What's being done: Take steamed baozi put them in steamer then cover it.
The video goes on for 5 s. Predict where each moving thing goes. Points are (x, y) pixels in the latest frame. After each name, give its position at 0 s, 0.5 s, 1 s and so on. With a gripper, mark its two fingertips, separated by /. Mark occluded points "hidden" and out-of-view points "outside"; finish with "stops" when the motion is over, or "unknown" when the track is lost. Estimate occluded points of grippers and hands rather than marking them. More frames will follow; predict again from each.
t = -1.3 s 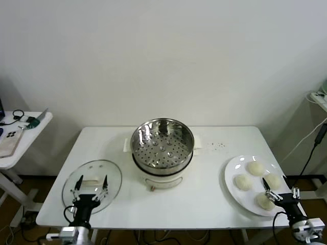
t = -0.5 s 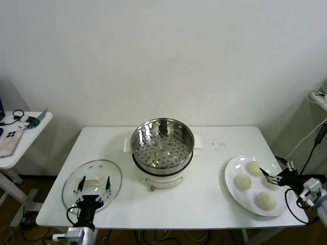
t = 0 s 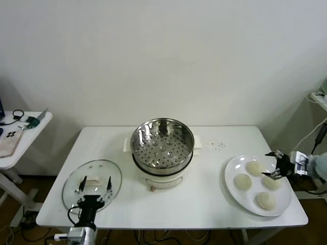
white baozi: (255, 168) (255, 168) (255, 168) (255, 168) (255, 165) (239, 142) (217, 119) (182, 118) (168, 131) (165, 137) (166, 138)
robot's left gripper: (85, 179)/(108, 179) (83, 177)/(106, 177) (81, 176)/(104, 175) stops
robot's right gripper: (264, 158)/(261, 176) (262, 160)/(264, 178) (257, 160)/(260, 177) (254, 162)/(258, 178) (253, 161)/(257, 175) (241, 141)/(247, 154) (207, 112)/(218, 123) (171, 117)/(186, 124) (158, 133)/(173, 136) (157, 138)/(172, 141) (157, 135)/(174, 139)

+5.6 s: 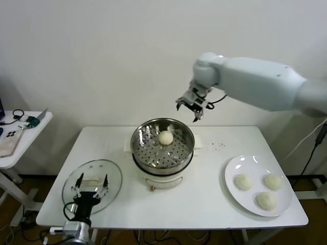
white baozi: (243, 182) (243, 182) (243, 182) (243, 182) (243, 182) (243, 181) (241, 164) (218, 130) (180, 115) (160, 135) (150, 147)
robot's right gripper: (181, 111)/(196, 124) (230, 134)/(237, 152) (245, 169)/(250, 188) (248, 173)/(251, 191) (241, 175)/(244, 192) (241, 177)/(243, 191) (240, 162)/(241, 176) (221, 120)/(220, 134) (179, 113)/(179, 127) (155, 132)/(156, 146) (149, 144)/(150, 158)

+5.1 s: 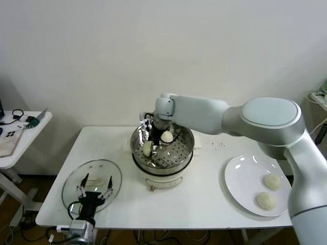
white baozi: (266, 201) (266, 201) (266, 201) (266, 201) (266, 201) (266, 201) (266, 201) (251, 187) (228, 165) (204, 142) (182, 141)
robot's left gripper: (87, 177)/(109, 178) (87, 176)/(109, 178) (87, 177)/(109, 179) (85, 178)/(108, 180) (84, 181)/(107, 182) (84, 183)/(107, 184) (84, 183)/(107, 184) (84, 182)/(106, 184) (84, 181)/(107, 182) stops
robot's right gripper: (148, 145)/(150, 159) (150, 143)/(152, 159) (173, 131)/(177, 148) (221, 150)/(229, 169) (249, 179)/(257, 199) (261, 190)/(269, 210) (263, 193)/(271, 213) (261, 192)/(268, 209) (239, 161)/(250, 176) (204, 130)/(220, 141) (168, 139)/(186, 143)

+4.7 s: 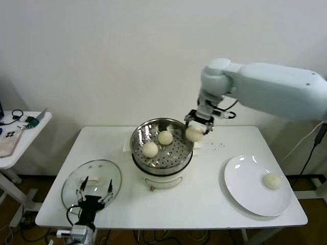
white baozi: (194, 133) (174, 147) (166, 156) (166, 160) stops
robot's left gripper: (86, 179)/(109, 182) (86, 180)/(108, 182) (84, 181)/(106, 183) (82, 182)/(105, 183) (82, 182)/(105, 183) (82, 180)/(104, 181) (80, 177)/(104, 179) (77, 177)/(101, 178) (76, 179)/(100, 179) stops
robot's right gripper: (188, 131)/(205, 138) (161, 147)/(179, 149) (156, 160)/(174, 159) (157, 165)/(175, 163) (156, 160)/(176, 158) (170, 132)/(189, 137) (214, 122)/(225, 139) (252, 155)/(258, 174) (273, 170)/(280, 188) (271, 172)/(278, 191) (267, 175)/(273, 191)

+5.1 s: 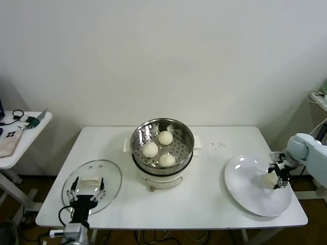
white baozi: (272, 180) (268, 171) (235, 151) (201, 130) (184, 130) (177, 143) (178, 147) stops
robot's left gripper: (77, 180)/(100, 180) (78, 179)/(101, 180) (84, 176)/(108, 178) (89, 173)/(113, 175) (91, 172)/(114, 174) (89, 171)/(112, 173) (89, 171)/(112, 173) (89, 171)/(112, 174) (88, 171)/(111, 173) (86, 169)/(110, 171) (86, 163)/(110, 167)
robot's right gripper: (268, 175)/(273, 191) (265, 169)/(270, 184) (236, 132)/(237, 146) (202, 116)/(203, 130) (178, 126)/(179, 139) (176, 139)/(177, 153) (178, 143)/(180, 156) (178, 141)/(180, 157) (177, 132)/(178, 148) (184, 115)/(183, 133) (199, 104)/(190, 121)

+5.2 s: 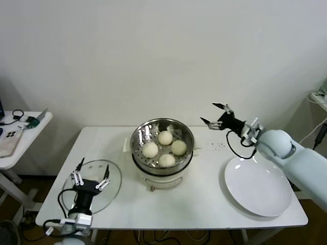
glass lid with white handle: (92, 187) (92, 187) (92, 187) (92, 187) (91, 186) (89, 185) (86, 183) (81, 179) (76, 159) (104, 146) (132, 141)
robot's left gripper: (84, 162)/(107, 167) (78, 162)/(96, 173) (80, 169)/(88, 182) (84, 174)/(89, 187) (86, 168)/(89, 181) (88, 168)/(90, 177) (89, 170)/(89, 172) (82, 166)/(82, 167) (71, 149)/(72, 151) (89, 132)/(90, 133) (129, 124)/(130, 125)
robot's right gripper: (210, 104)/(198, 119) (236, 119)/(219, 128) (252, 142)/(234, 147) (259, 152)/(240, 156) (260, 159)/(241, 162) (258, 162)/(239, 166) (257, 162)/(238, 166) (257, 160)/(239, 164) (256, 155)/(237, 160) (253, 154)/(234, 158) (256, 155)/(238, 160)

